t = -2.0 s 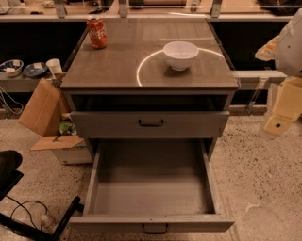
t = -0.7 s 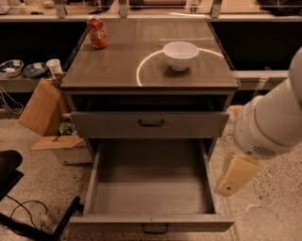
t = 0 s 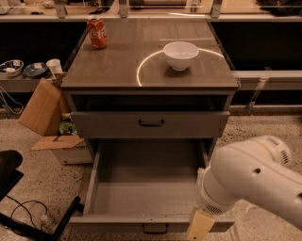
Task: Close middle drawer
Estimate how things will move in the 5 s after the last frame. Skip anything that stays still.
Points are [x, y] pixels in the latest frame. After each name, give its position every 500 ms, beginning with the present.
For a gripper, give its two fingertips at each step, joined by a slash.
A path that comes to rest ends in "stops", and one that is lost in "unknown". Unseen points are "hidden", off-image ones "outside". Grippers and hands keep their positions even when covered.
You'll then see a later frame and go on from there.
gray drawer with black handle: [152, 186] [152, 186] [152, 186] [152, 186] [152, 186] [152, 186] [152, 182] [152, 180] [152, 176] [152, 170] [152, 166]
robot gripper with yellow fingers: [201, 170]/[192, 239] [197, 183]/[190, 239] [194, 198]/[189, 239] [193, 214]/[188, 239] [193, 227]/[189, 239] [192, 228]/[189, 239] [191, 226]/[189, 234] [191, 224]/[189, 232] [191, 215]/[189, 222] [190, 206]/[188, 212] [187, 199]/[185, 205]

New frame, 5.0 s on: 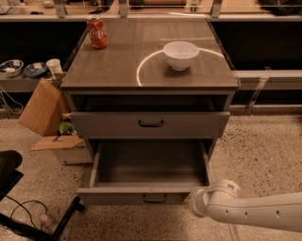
gray drawer with black handle: [152, 166] [151, 163] [151, 160] [152, 156] [151, 152] [151, 150] [151, 147] [151, 145] stops
robot gripper with yellow fingers: [187, 199]/[185, 205] [188, 195]/[186, 202] [192, 188]/[190, 195] [190, 186]/[189, 193] [191, 180]/[189, 187] [190, 176]/[188, 182] [189, 171]/[187, 177] [187, 168]/[185, 174] [187, 166]/[185, 172] [187, 166]/[185, 174] [187, 165]/[183, 181]

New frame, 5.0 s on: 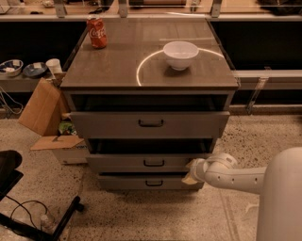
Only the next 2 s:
robot gripper with yellow fingers: [187, 165]/[183, 181] [190, 160]/[183, 188] [198, 165]/[191, 191] [208, 174]/[204, 190] [218, 184]/[217, 190]

